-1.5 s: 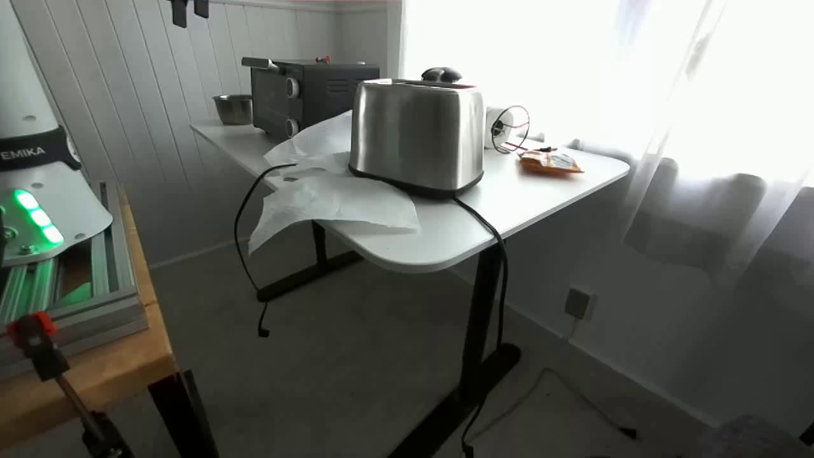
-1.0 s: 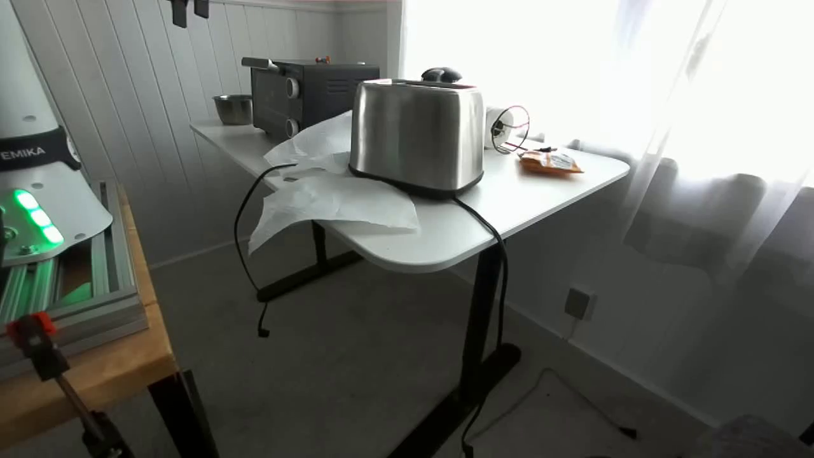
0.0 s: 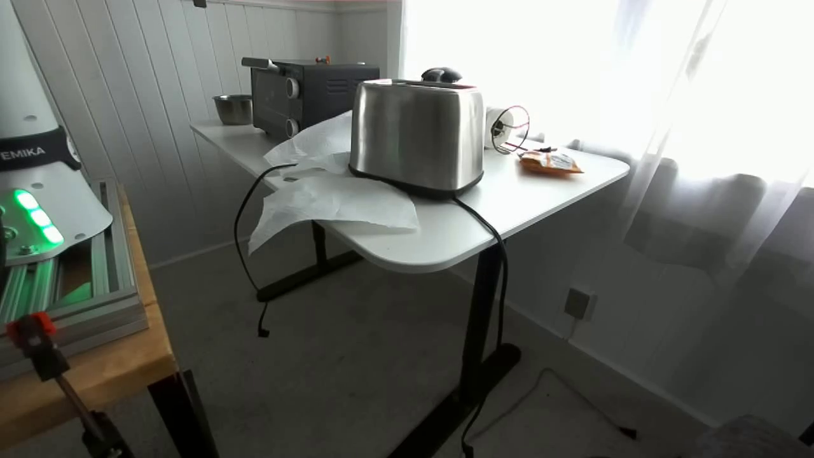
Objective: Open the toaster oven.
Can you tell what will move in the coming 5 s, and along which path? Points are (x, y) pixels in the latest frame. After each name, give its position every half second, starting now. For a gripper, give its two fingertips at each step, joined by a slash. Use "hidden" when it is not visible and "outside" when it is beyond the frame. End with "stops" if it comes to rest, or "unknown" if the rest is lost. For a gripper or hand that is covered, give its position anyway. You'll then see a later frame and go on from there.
gripper: outside/(203, 7) outside/(203, 7) outside/(203, 9) (212, 11)/(205, 18) (234, 30)/(230, 28) (256, 50)/(253, 41) (266, 60)/(260, 48) (267, 69)/(263, 54) (263, 78)/(265, 60) (261, 79)/(265, 61) (253, 79)/(258, 63)

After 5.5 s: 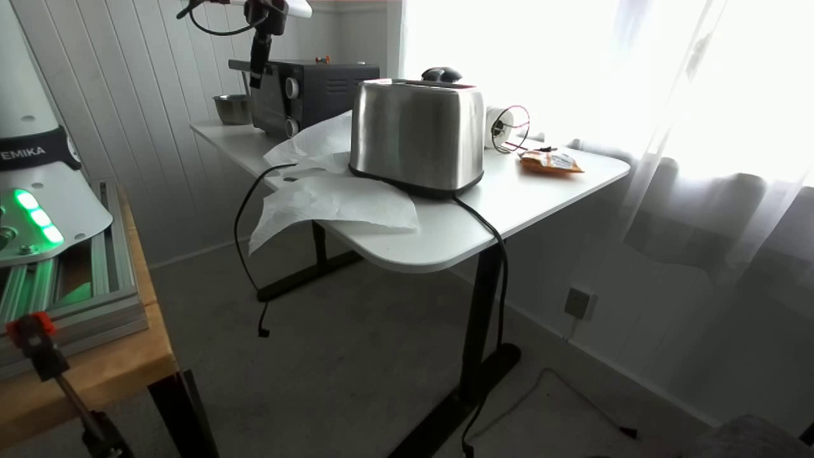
gripper: (255, 88)/(259, 74) (253, 90)/(253, 78) (261, 93)/(253, 81) (262, 90)/(256, 74) (250, 93)/(243, 74) (245, 94)/(236, 77) (249, 91)/(237, 75) (255, 86)/(239, 70) (246, 84)/(233, 64) (236, 89)/(227, 68) (229, 105)/(221, 86)

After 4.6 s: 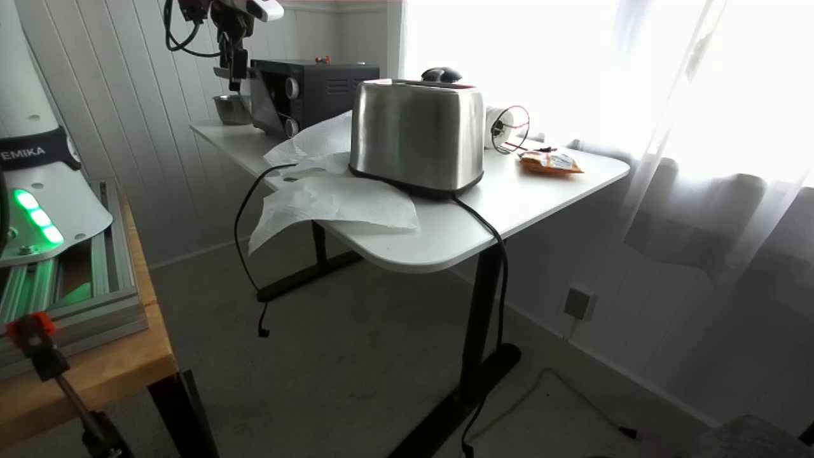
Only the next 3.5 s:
toaster oven door: (251, 100) (246, 107) (241, 114) (238, 122) (237, 131) stops
gripper: (234, 90)/(226, 70) (226, 107)/(219, 88) (219, 117)/(208, 99) (214, 118)/(198, 98) (210, 115)/(194, 94) (219, 89)/(201, 71) (215, 54)/(197, 40) (209, 38)/(191, 25)

